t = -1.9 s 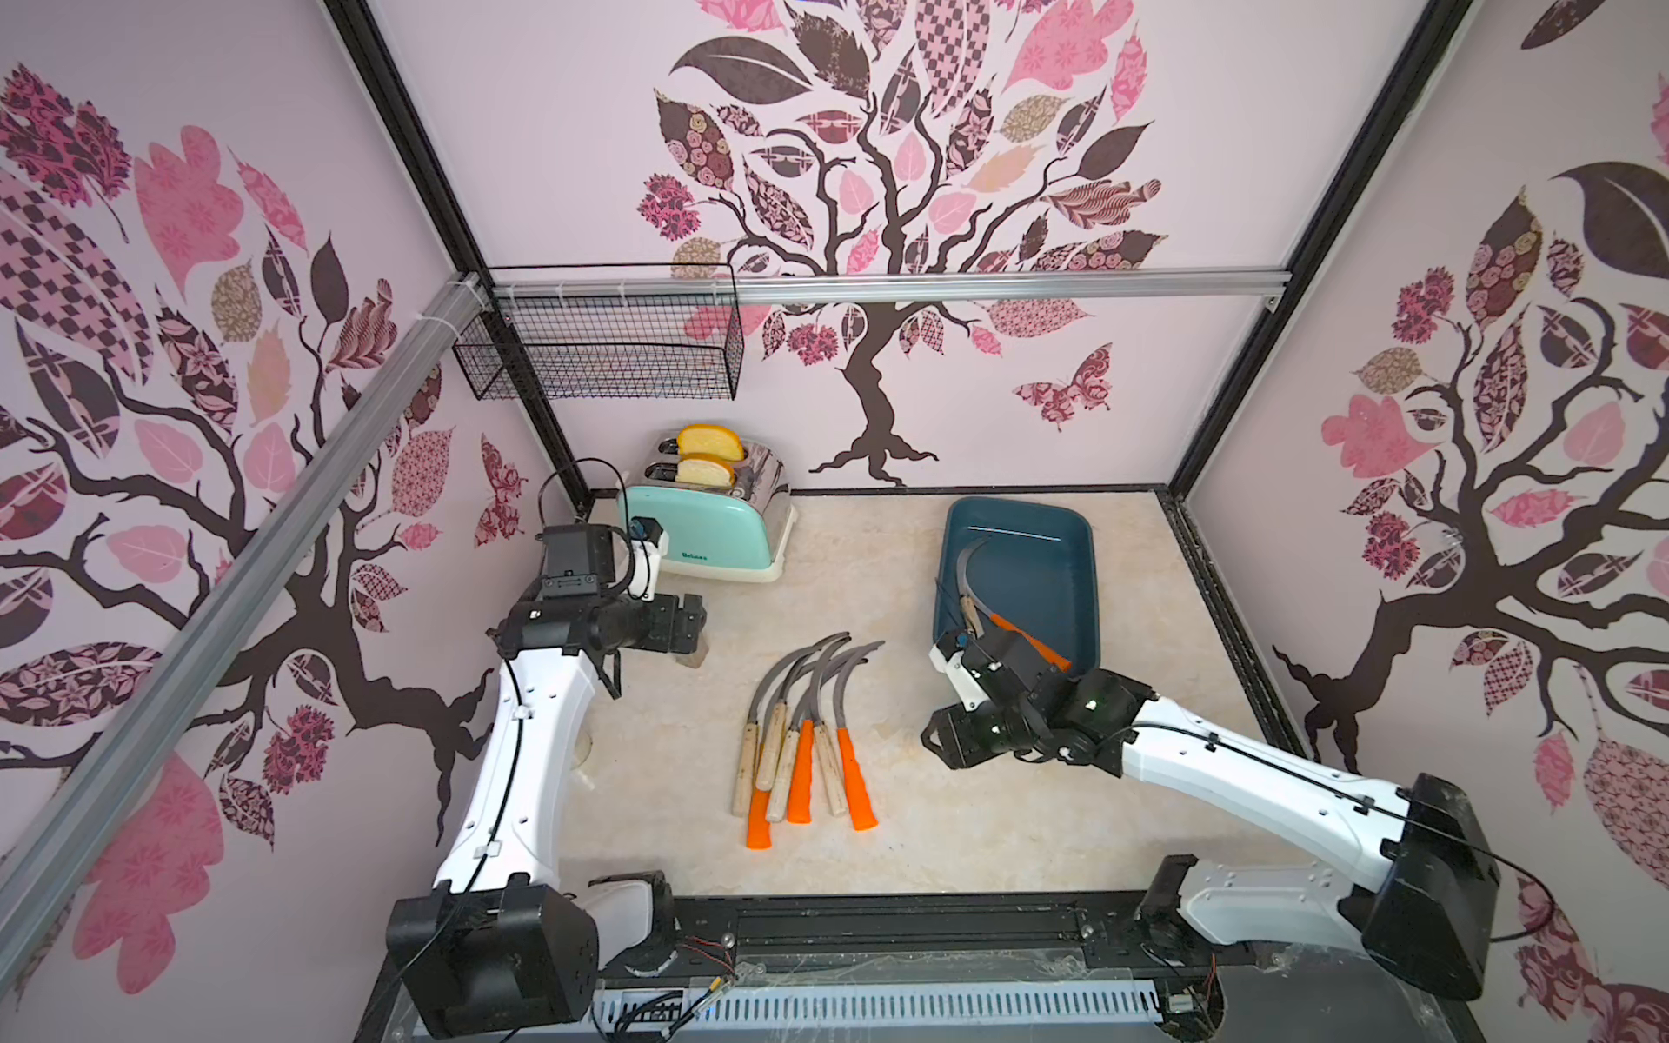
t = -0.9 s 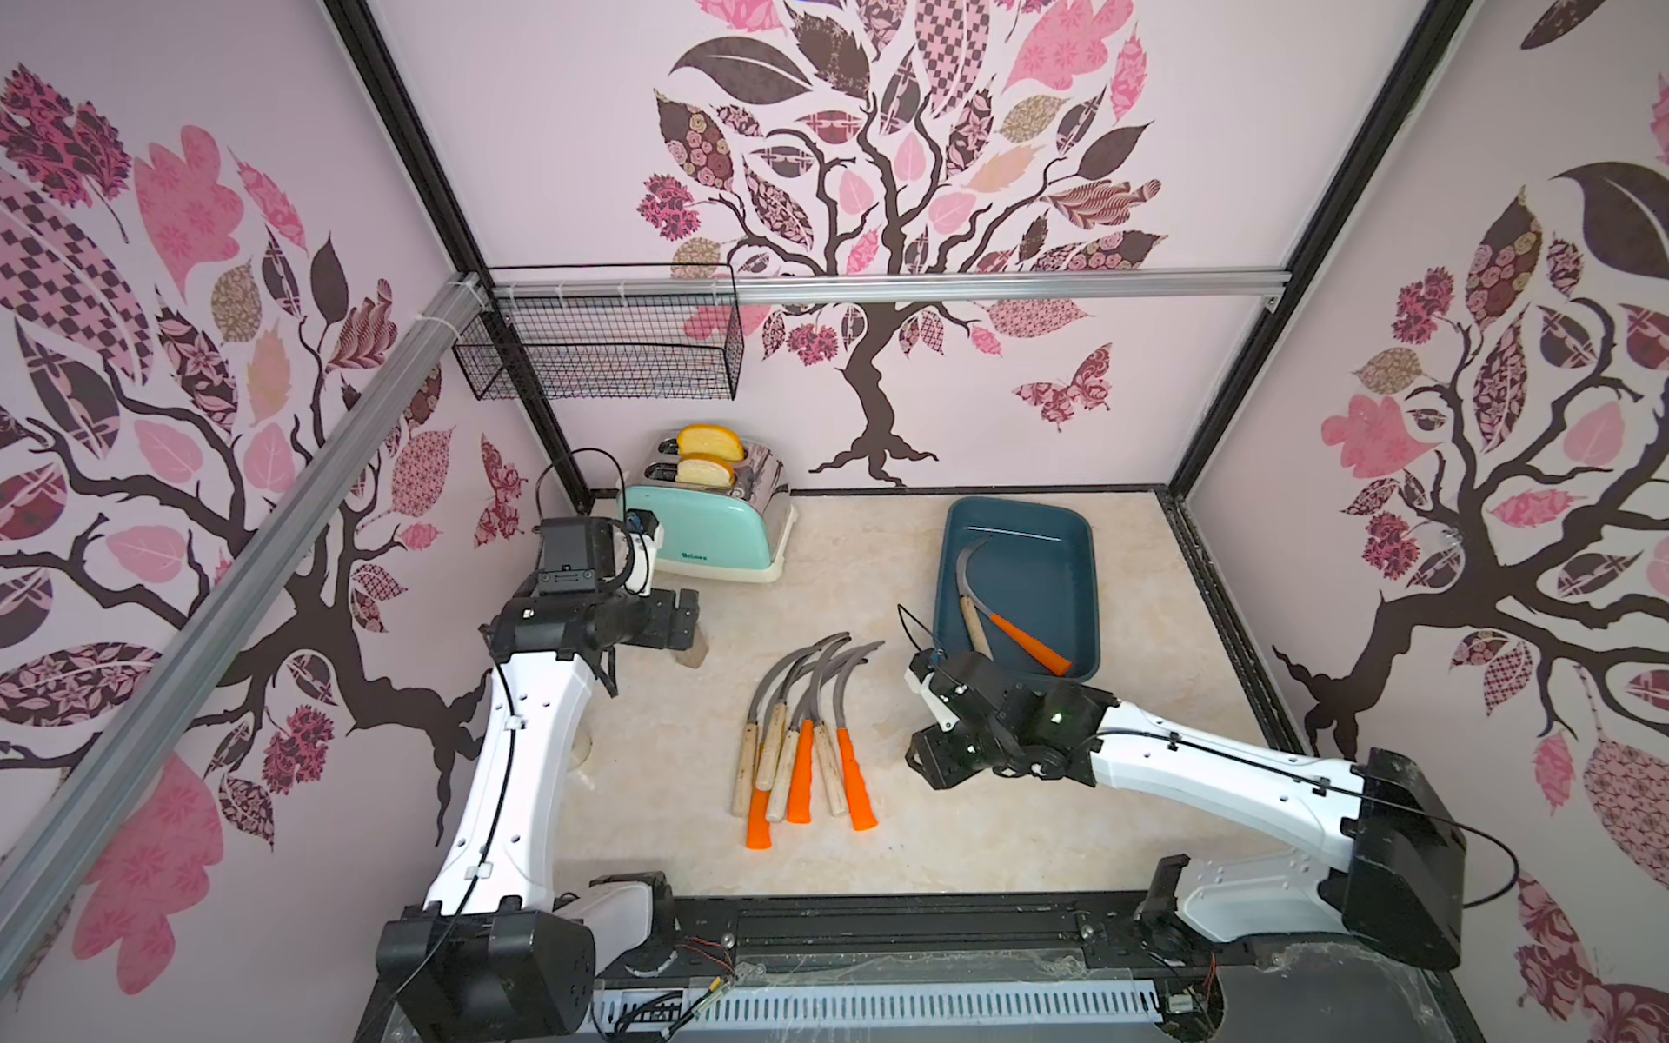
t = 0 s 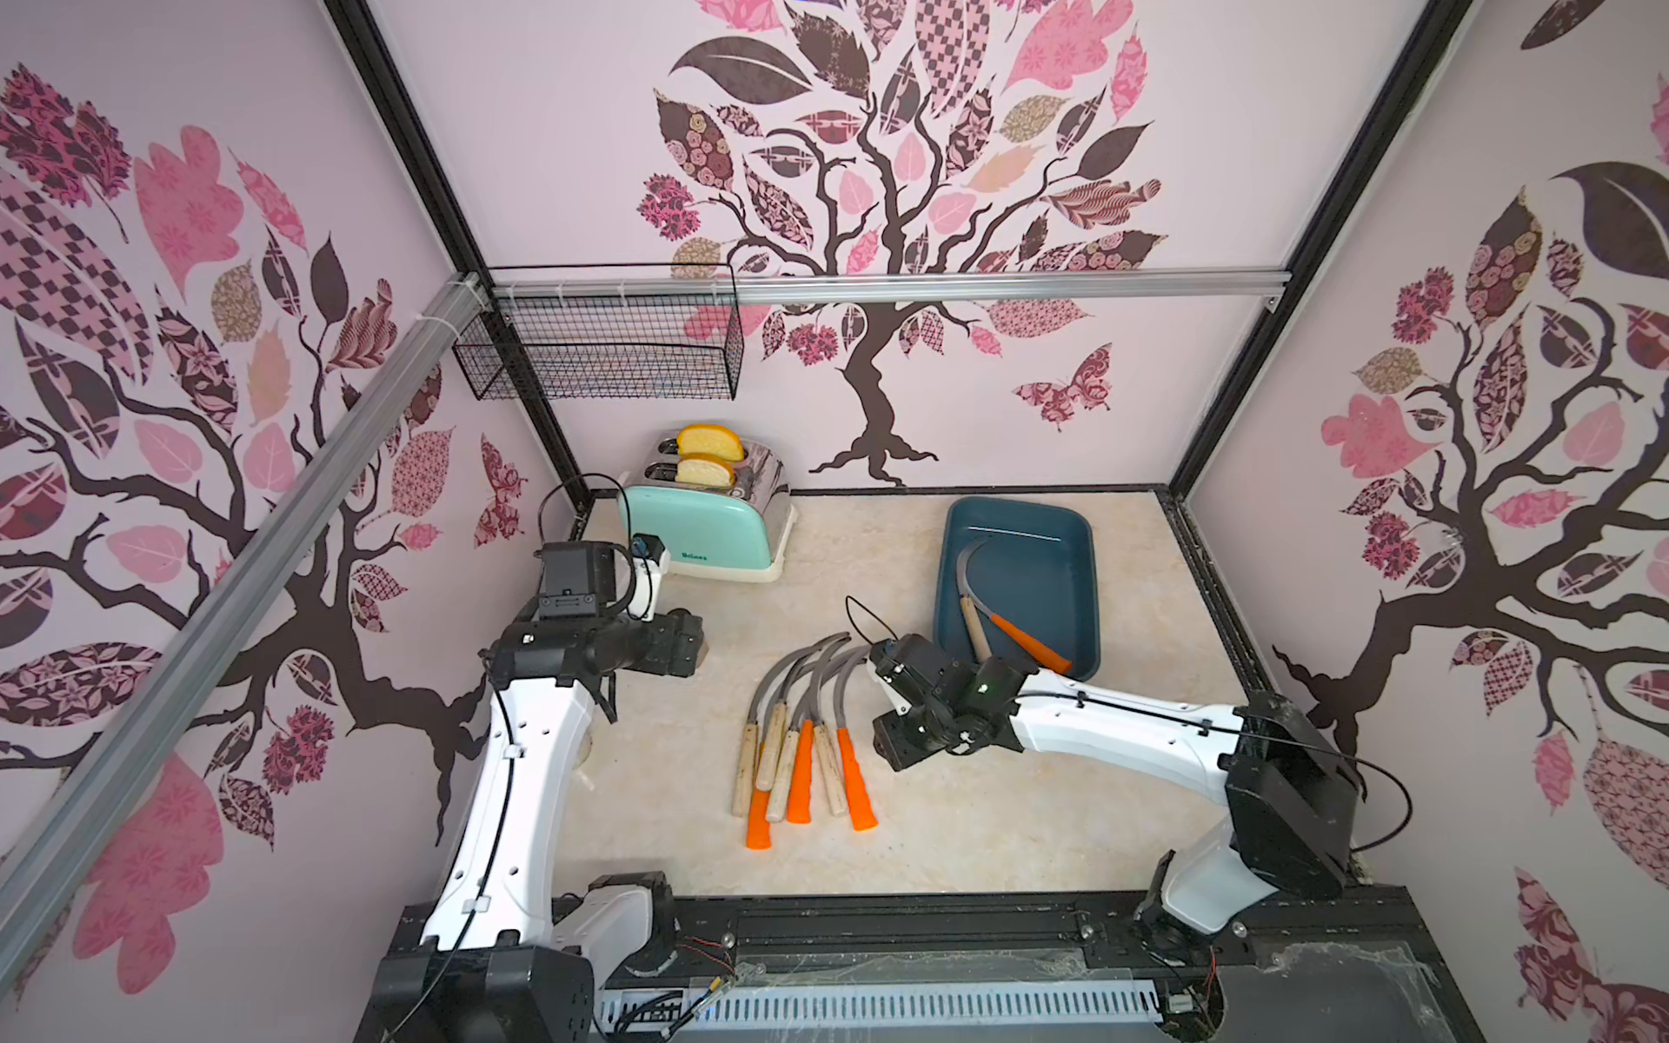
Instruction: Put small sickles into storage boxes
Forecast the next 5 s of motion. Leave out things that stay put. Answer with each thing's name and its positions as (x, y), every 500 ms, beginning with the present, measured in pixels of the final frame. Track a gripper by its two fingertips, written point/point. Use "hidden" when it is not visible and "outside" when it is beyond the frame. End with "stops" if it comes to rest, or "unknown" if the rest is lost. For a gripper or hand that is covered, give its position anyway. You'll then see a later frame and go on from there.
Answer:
orange-handled sickle: (850, 746) (850, 746) (850, 746) (850, 746) (850, 746) (850, 746) (851, 745) (853, 743) (858, 743) (863, 741) (885, 707)
robot's right gripper: (875, 749)/(902, 736) (870, 762)/(899, 746) (843, 777)/(872, 759) (842, 776)/(871, 759) (840, 775)/(869, 757) (841, 779)/(869, 761) (855, 782)/(879, 766) (859, 782)/(879, 769) (867, 781)/(880, 773) (877, 779)/(891, 770) (882, 758)/(897, 749)

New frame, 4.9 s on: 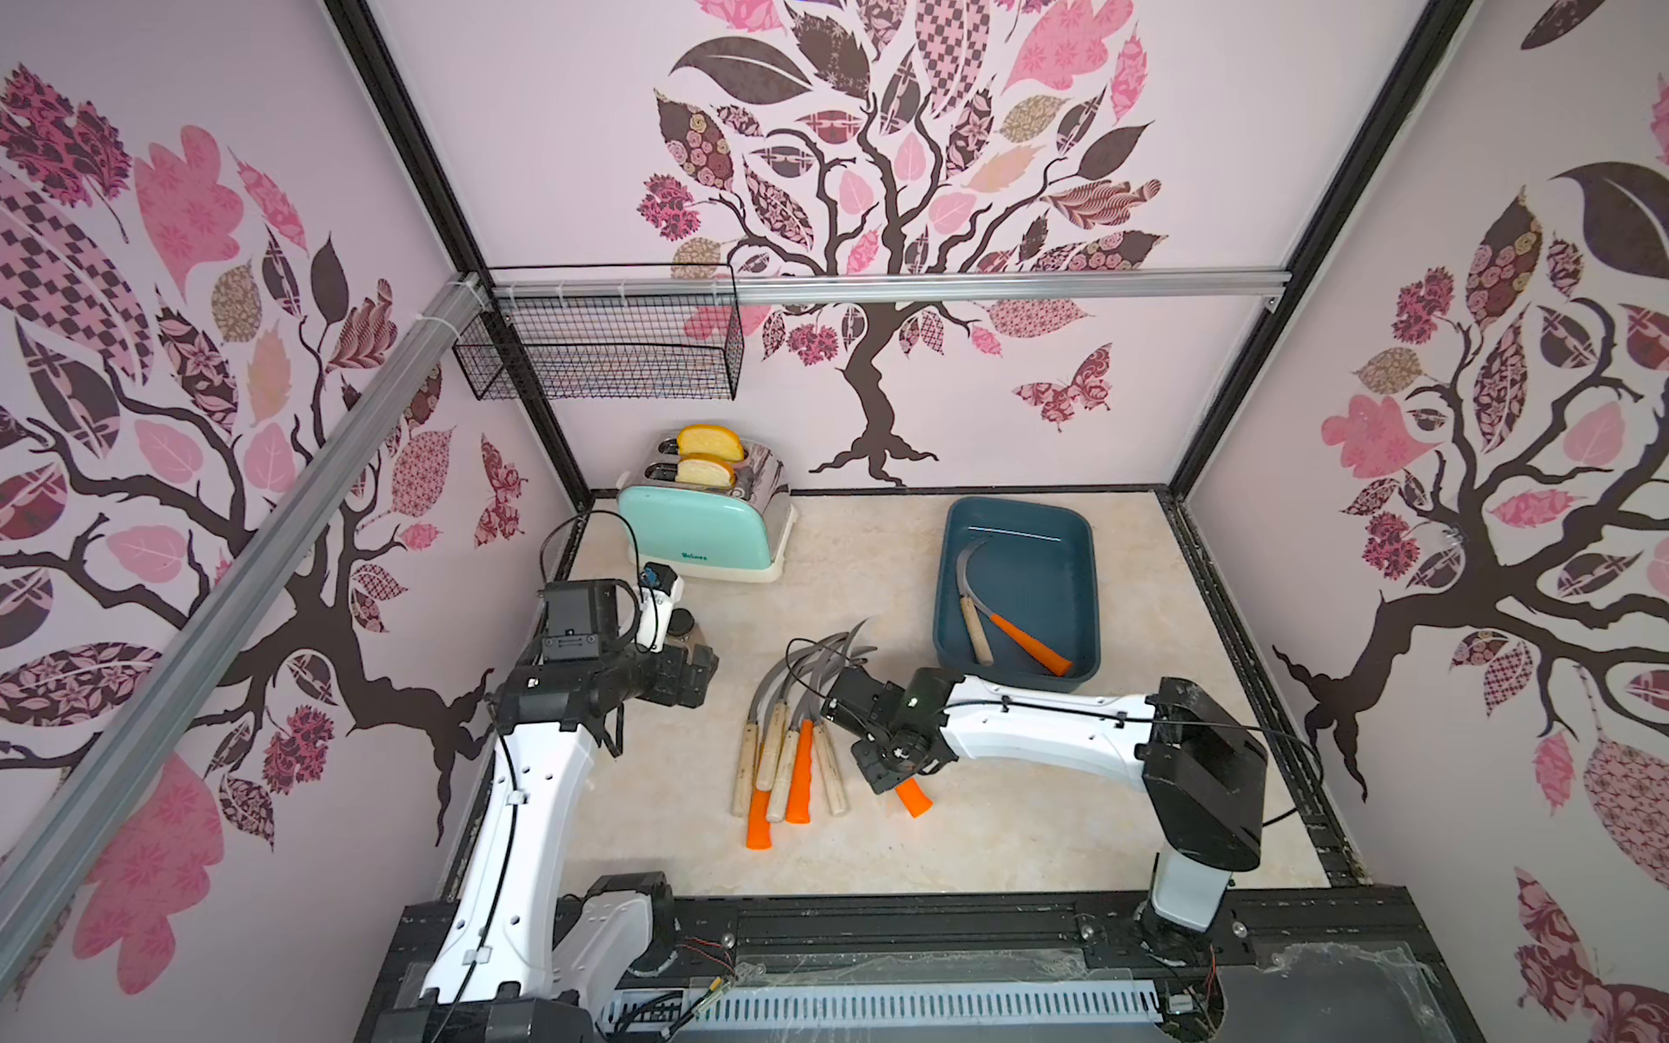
orange-handled sickle: (874, 727) (928, 626) (978, 561) (978, 570) (978, 581) (978, 593) stops
robot's right gripper: (881, 765)/(895, 757) (923, 660)/(938, 656) (966, 586)/(980, 586) (969, 592)/(983, 592) (967, 606)/(981, 607) (966, 619)/(979, 619) (967, 619)/(981, 619) (964, 613)/(987, 612) (978, 575)/(1003, 574) (961, 641)/(987, 637) (939, 692)/(959, 687)

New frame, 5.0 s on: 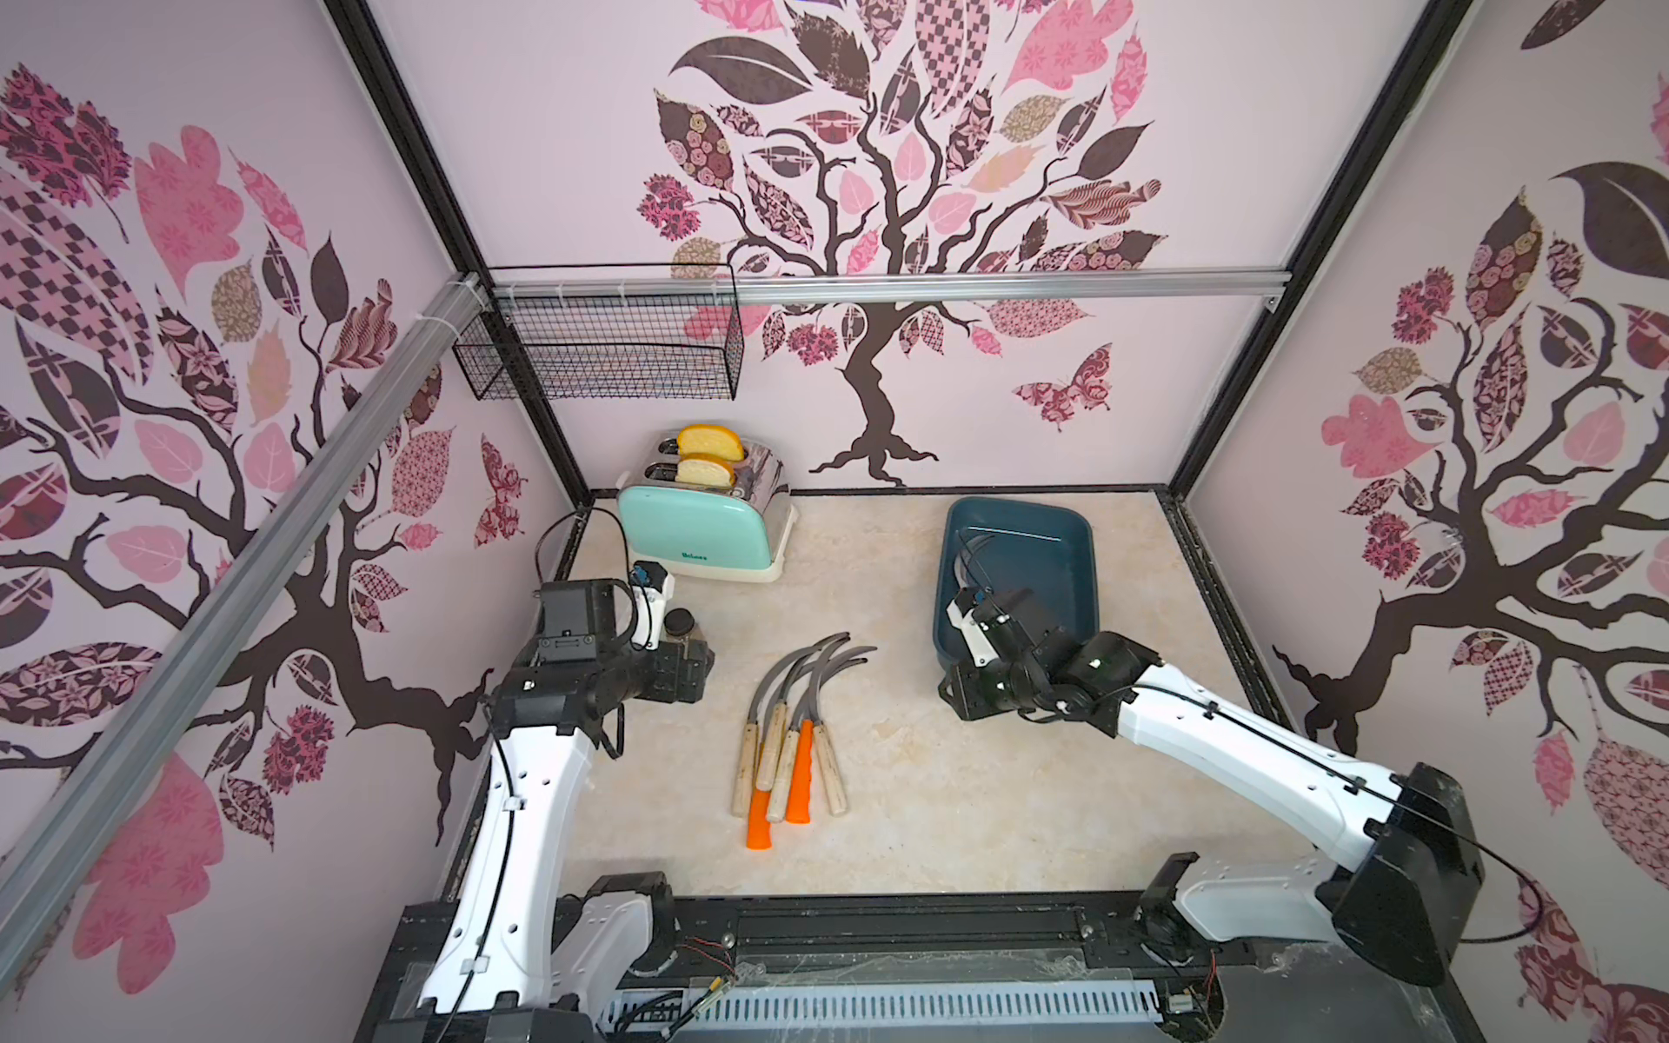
robot's right gripper: (939, 692)/(959, 687) (900, 727)/(925, 719) (870, 753)/(904, 740) (859, 760)/(893, 745) (838, 776)/(870, 759) (851, 751)/(886, 734) (853, 742)/(887, 726) (835, 769)/(866, 752) (820, 786)/(851, 769) stops

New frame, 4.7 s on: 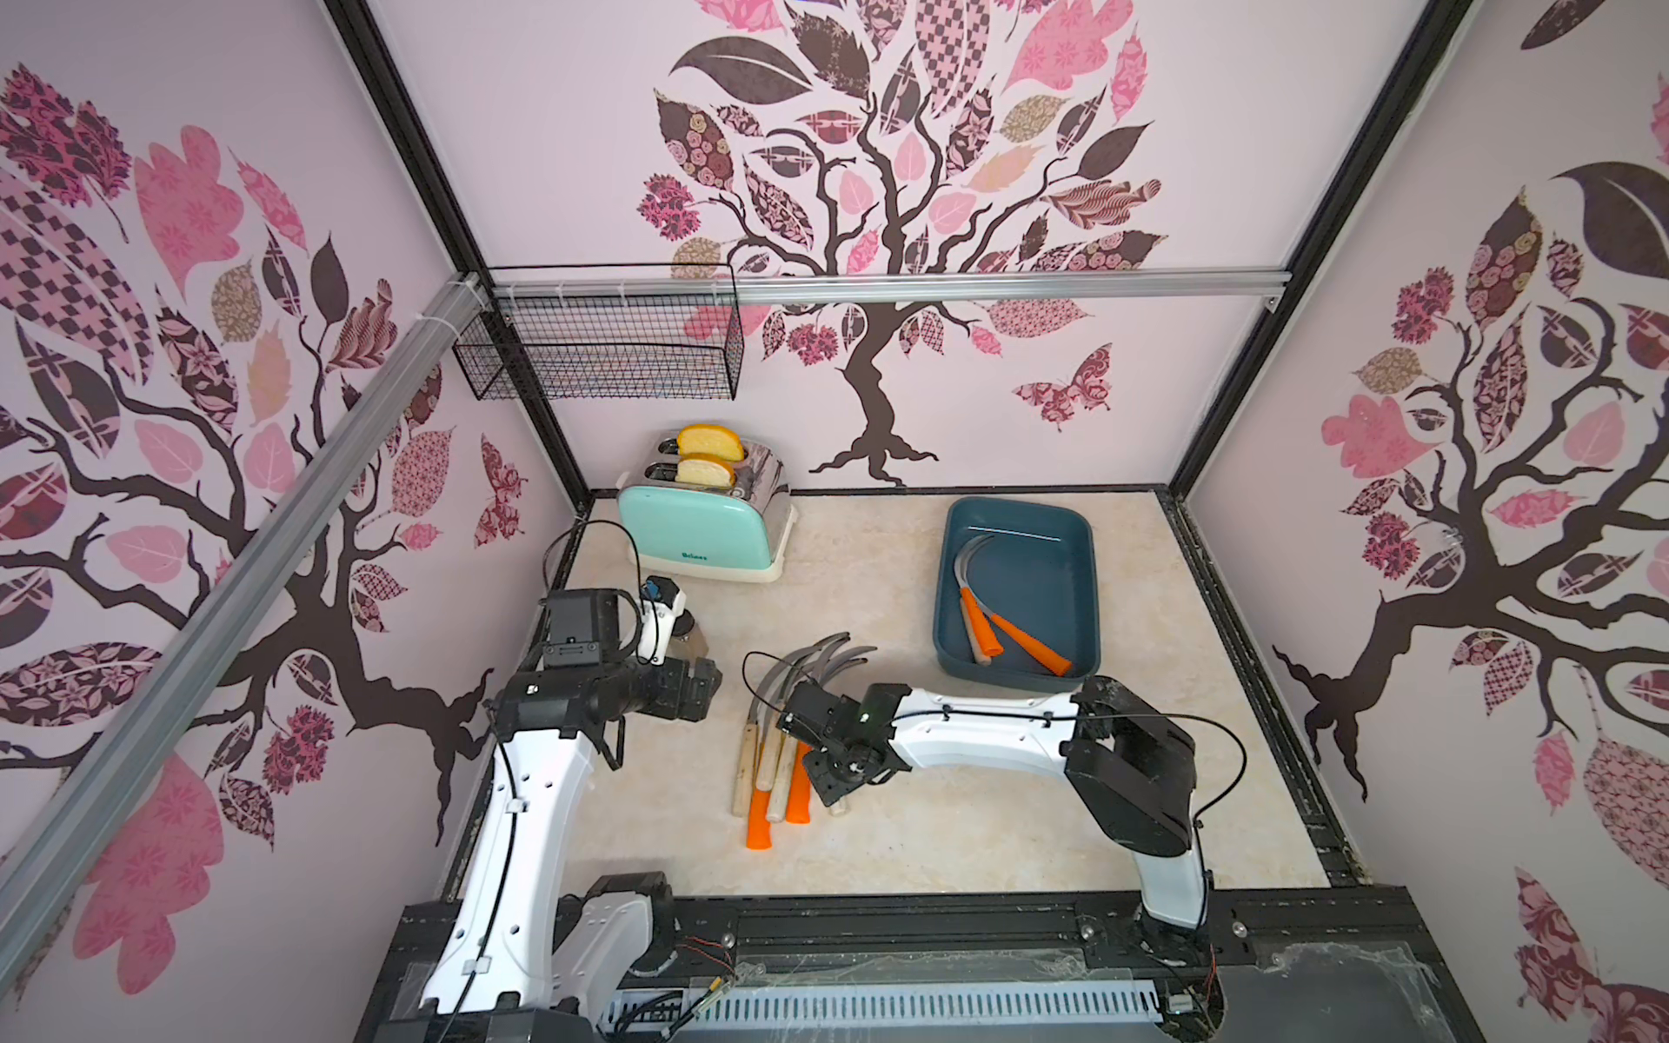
wooden-handled sickle: (827, 735) (828, 735) (829, 735) (830, 734) (832, 733) (838, 735) (846, 737) (858, 741) (893, 714) (975, 610) (996, 584)
robot's right gripper: (819, 784)/(849, 766) (819, 784)/(848, 766) (823, 782)/(847, 767) (826, 783)/(847, 770) (831, 780)/(846, 771) (847, 781)/(861, 771) (864, 783)/(878, 773) (884, 789)/(898, 778) (912, 782)/(925, 770) (974, 658)/(991, 654) (992, 621)/(1007, 620)

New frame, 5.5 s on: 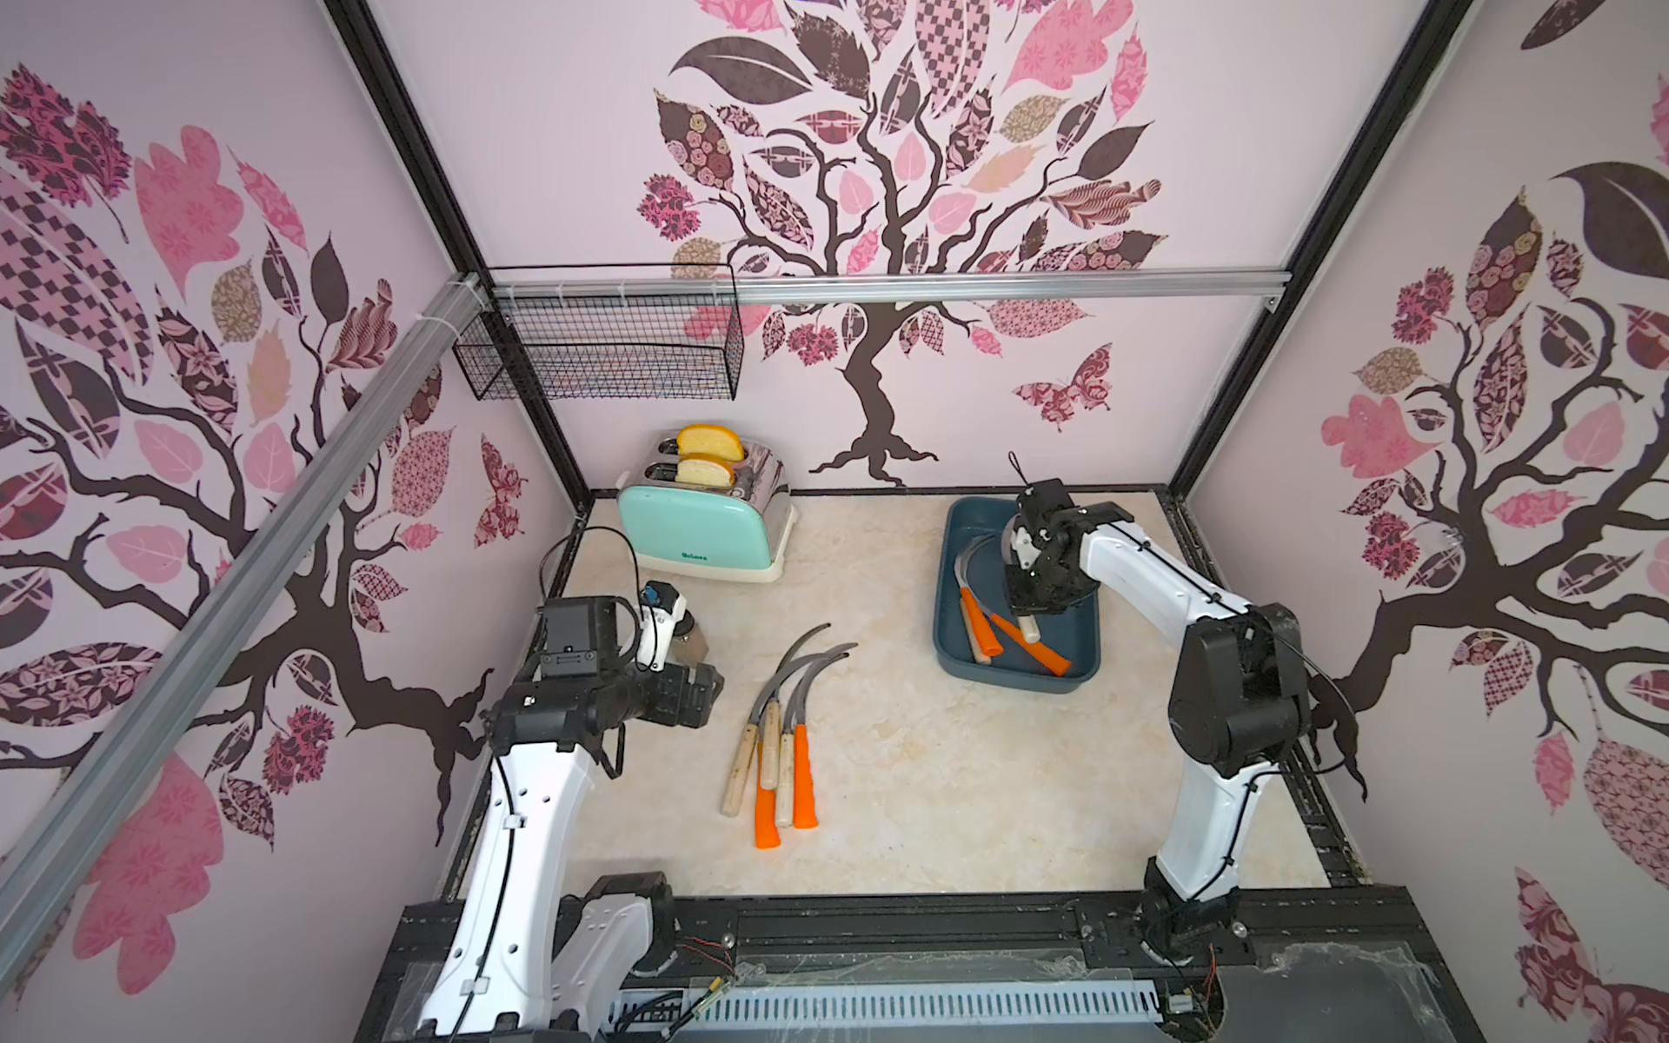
robot's right gripper: (1011, 611)/(1026, 611) (1008, 632)/(1023, 630) (1007, 633)/(1021, 632) (1008, 632)/(1022, 631) (1006, 633)/(1021, 631) (1004, 634)/(1028, 631) (1013, 619)/(1042, 614) (1009, 587)/(1038, 585) (919, 679)/(946, 671) (835, 793)/(864, 777) (801, 793)/(832, 777)

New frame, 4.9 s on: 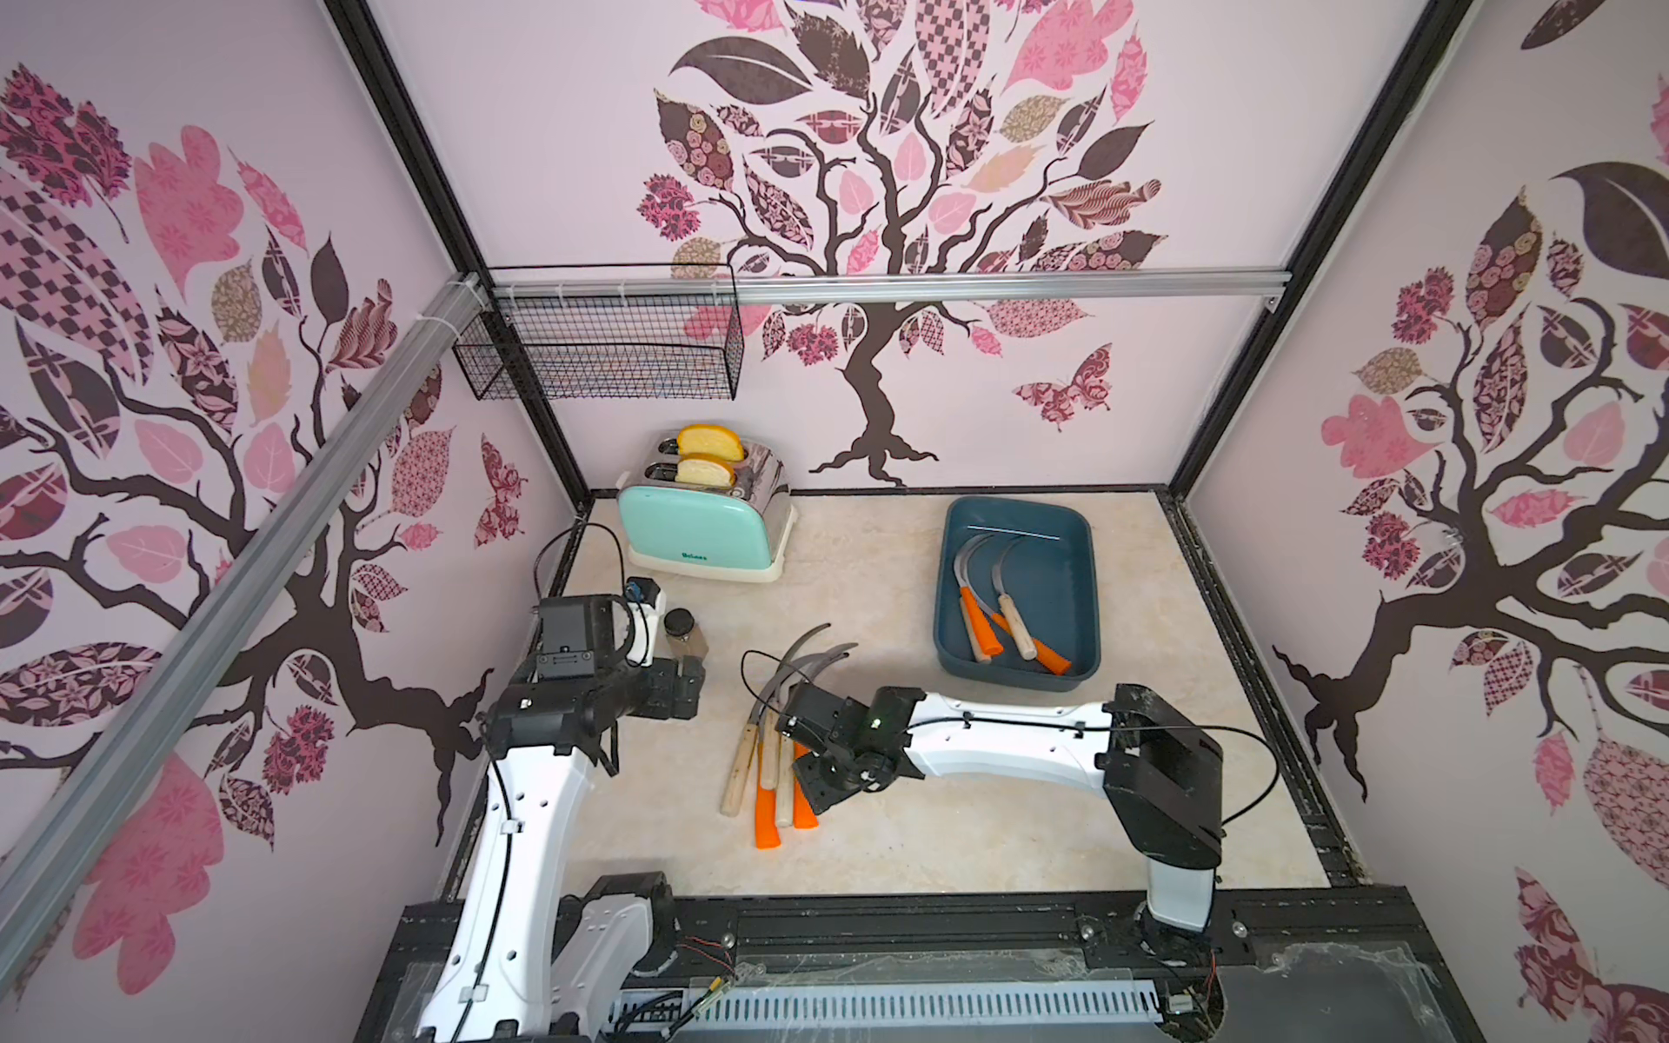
orange-handled sickle: (806, 743) (806, 743) (806, 743) (806, 743) (811, 743) (816, 743) (824, 742) (832, 739) stops
robot's right gripper: (804, 793)/(834, 777) (800, 797)/(830, 778) (801, 799)/(830, 780) (792, 796)/(821, 777) (795, 800)/(824, 781) (796, 801)/(824, 781) (822, 804)/(849, 784) (836, 793)/(862, 775) (838, 786)/(863, 770) stops

